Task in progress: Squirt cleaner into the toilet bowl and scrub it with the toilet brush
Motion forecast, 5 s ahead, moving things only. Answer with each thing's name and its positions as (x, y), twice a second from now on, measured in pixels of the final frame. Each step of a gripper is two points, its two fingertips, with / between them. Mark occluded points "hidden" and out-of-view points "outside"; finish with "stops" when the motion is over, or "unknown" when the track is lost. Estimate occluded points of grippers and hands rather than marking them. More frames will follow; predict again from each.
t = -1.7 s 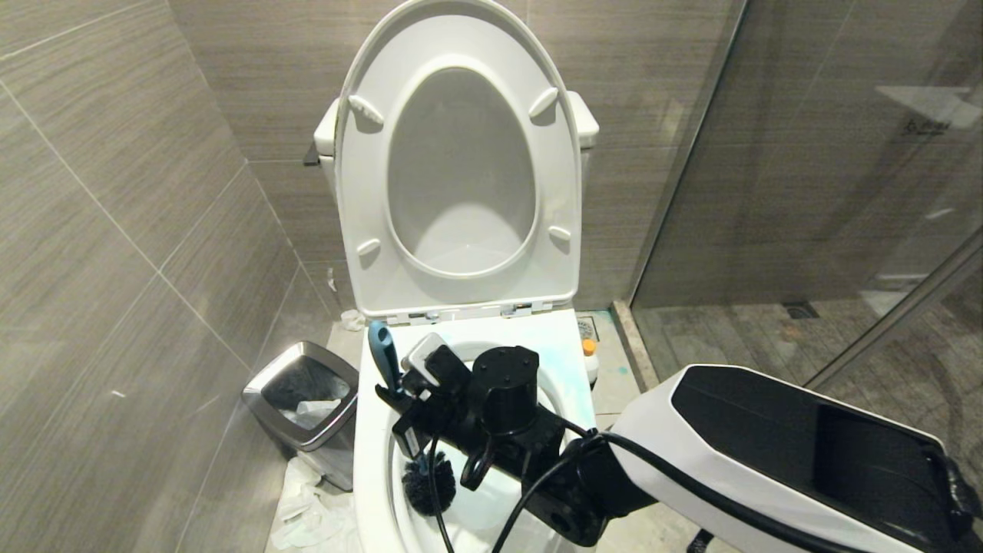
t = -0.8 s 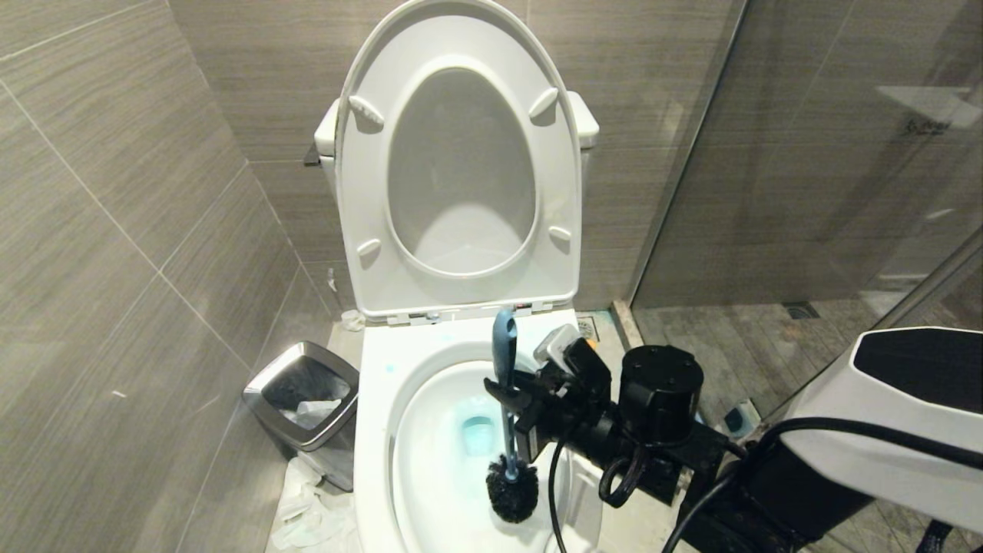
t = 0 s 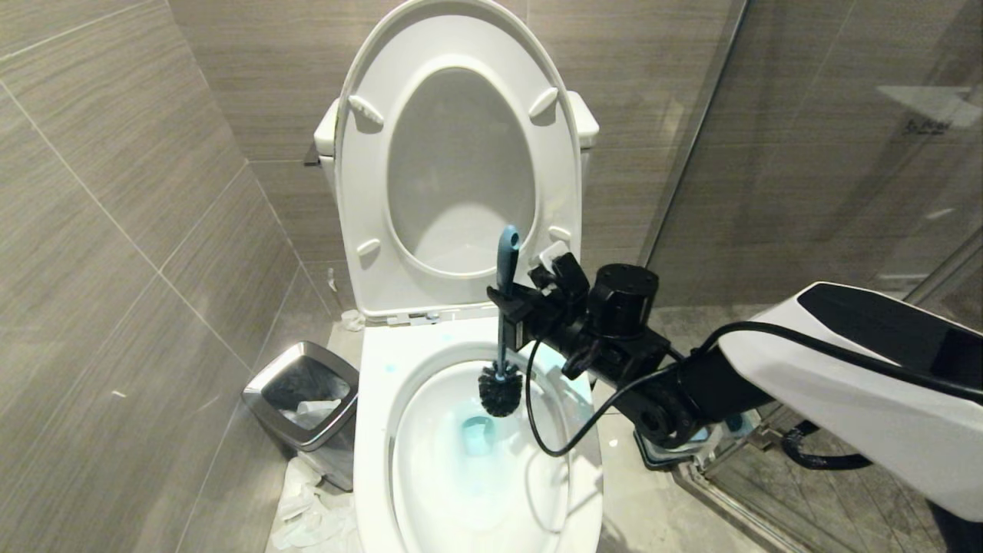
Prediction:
blue toilet brush with black bristles: (504, 326) (454, 356) (409, 392) (410, 460) (461, 448) (488, 409) (477, 376) (469, 368) (472, 369) stops
robot's right gripper: (493, 287)/(500, 283) (440, 294)/(448, 290) (385, 347)/(393, 340) (368, 416)/(377, 407) (431, 439)/(439, 429) (480, 367)/(488, 360) (458, 330)/(466, 324) (461, 334)/(468, 329) (467, 357)/(474, 352) (465, 353)/(472, 348) (463, 340)/(470, 335)

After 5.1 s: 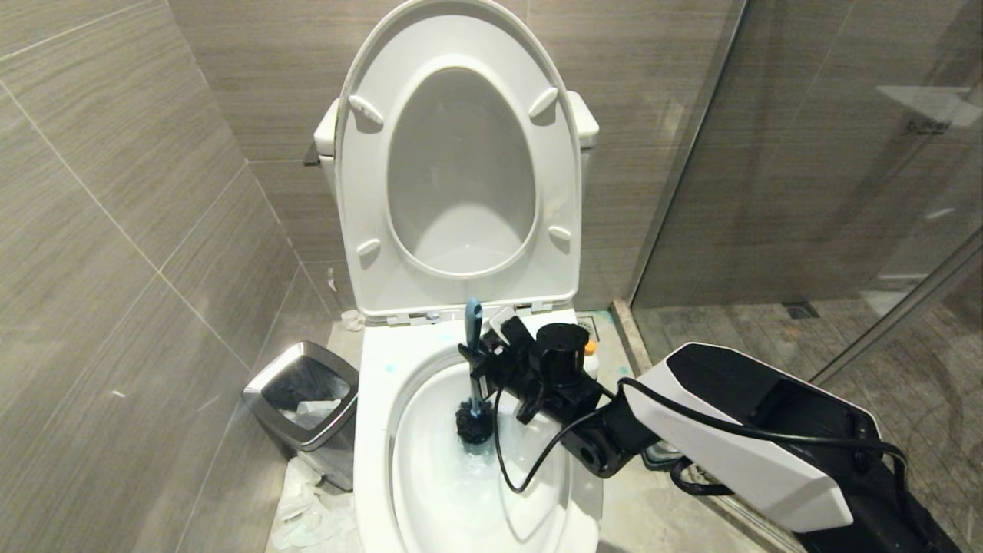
blue toilet brush with black bristles: (475, 376) (476, 393) (475, 392) (472, 366) (476, 332) (500, 300) (554, 255) (581, 243) (614, 243) (650, 247) (686, 251)
robot's right gripper: (463, 343)/(470, 338) (466, 367)/(472, 362) (463, 361)/(469, 356) (462, 335)/(469, 330) (468, 295)/(477, 291) (488, 268)/(497, 263) (563, 211)/(573, 208) (581, 196)/(591, 194) (615, 196)/(625, 194) (652, 196)/(662, 195) (695, 204)/(705, 203)

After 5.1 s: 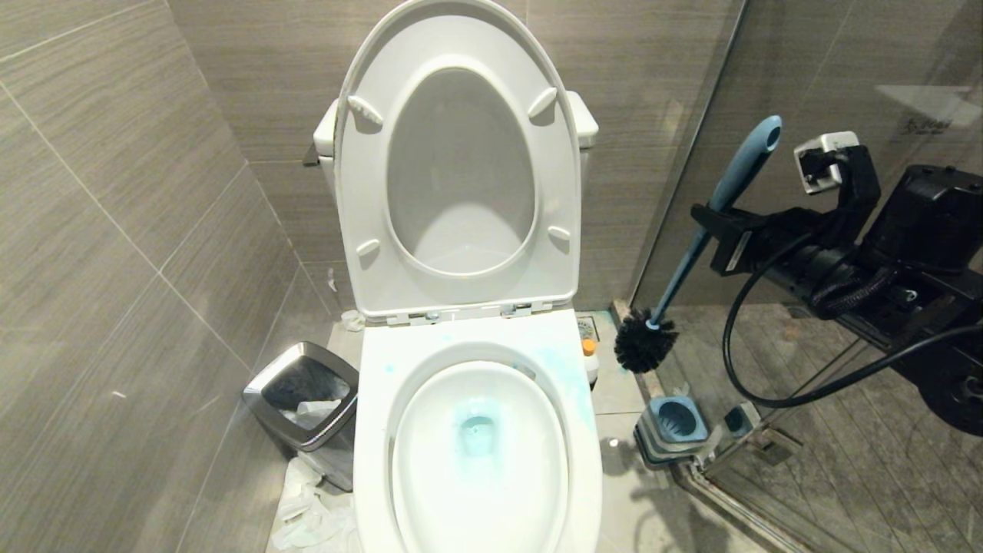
blue toilet brush with black bristles: (691, 252) (702, 264) (708, 301) (713, 336) (713, 347) (709, 339) (703, 356) stops
metal flush lever: (312, 157) (312, 157) (312, 157) (312, 157) (312, 157) (312, 157) (312, 157) (311, 156) (303, 146) (295, 135) (287, 126)
robot's right gripper: (699, 208)/(709, 207) (704, 224)/(714, 222) (712, 265)/(721, 263) (717, 299)/(726, 298) (716, 309)/(724, 308) (713, 304)/(721, 303) (708, 319)/(716, 318) (703, 332)/(711, 331) stops

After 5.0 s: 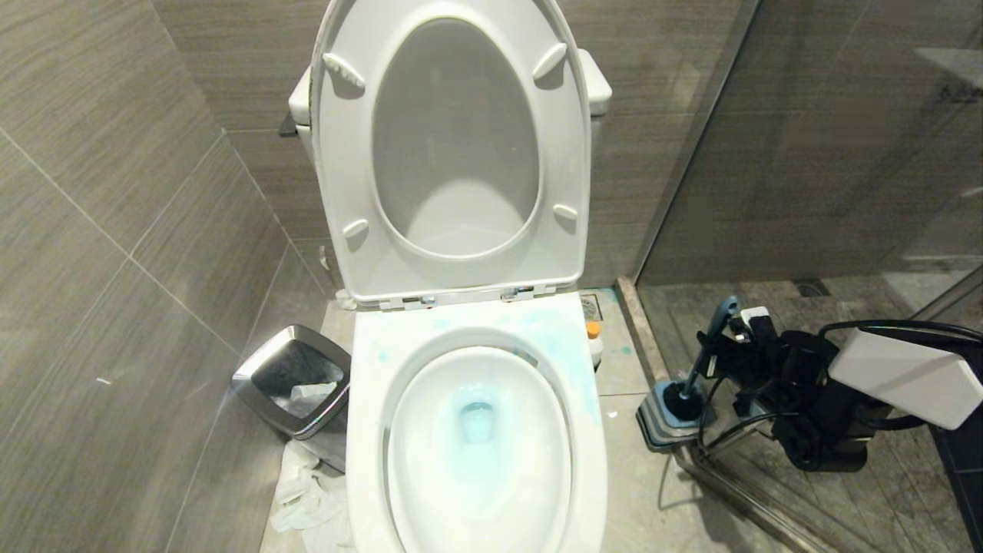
metal flush lever: (287, 126) (270, 106) stops
robot's right gripper: (702, 334)/(710, 333) (703, 333)/(711, 332) (705, 330)/(712, 329) (703, 331)/(711, 330) (695, 329)/(702, 328) (696, 328)/(704, 327) (695, 331)/(705, 329) (685, 336)/(720, 330) (697, 373)/(746, 365) (744, 392)/(796, 383) (821, 356)/(823, 355)

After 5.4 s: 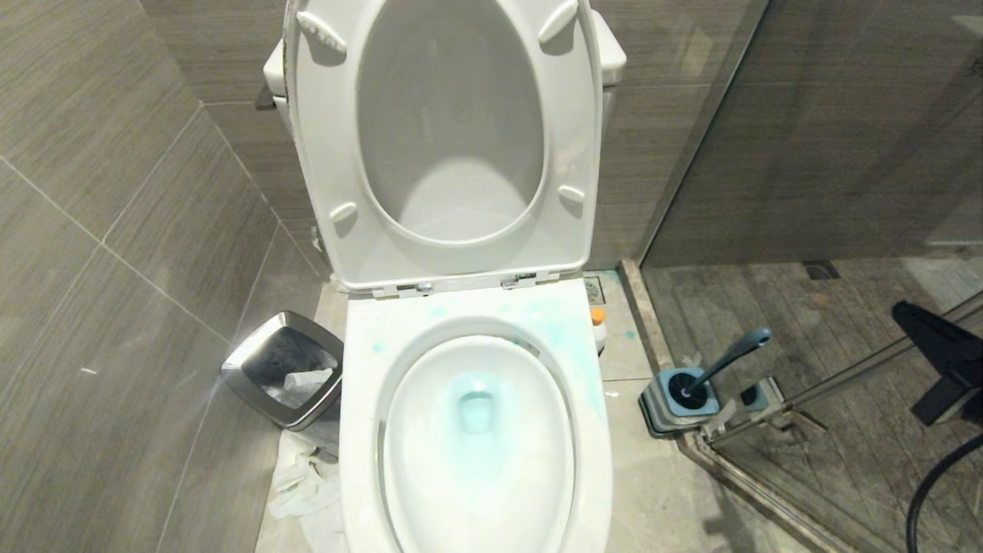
robot's right gripper: (898, 309)/(900, 309) outside outside outside outside outside stops

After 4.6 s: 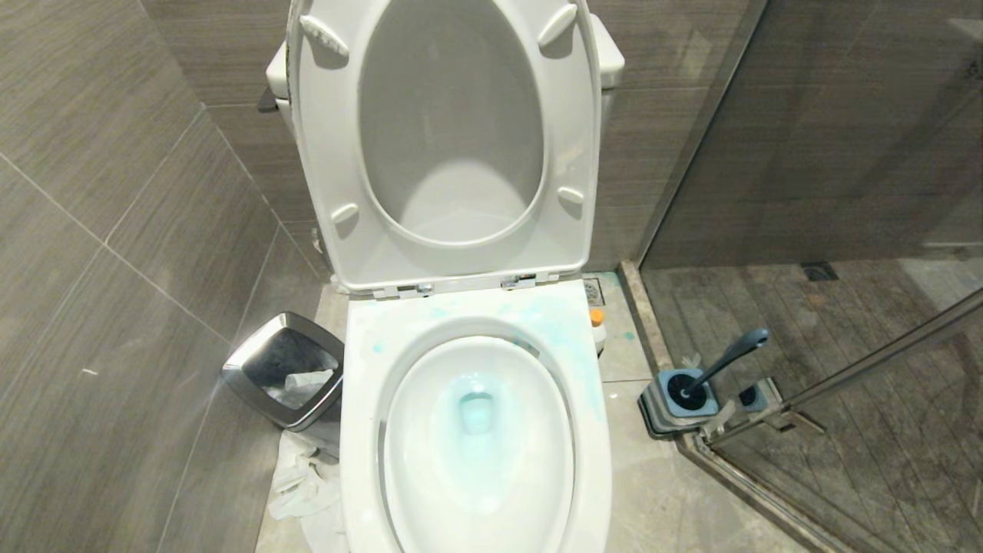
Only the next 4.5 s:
robot's left gripper: outside outside outside (202, 53)/(203, 53) (206, 16)/(208, 16) (234, 31)/(236, 30) (255, 58)/(257, 58) (266, 90)/(268, 90) (281, 123)/(282, 123) (299, 149)/(300, 149)

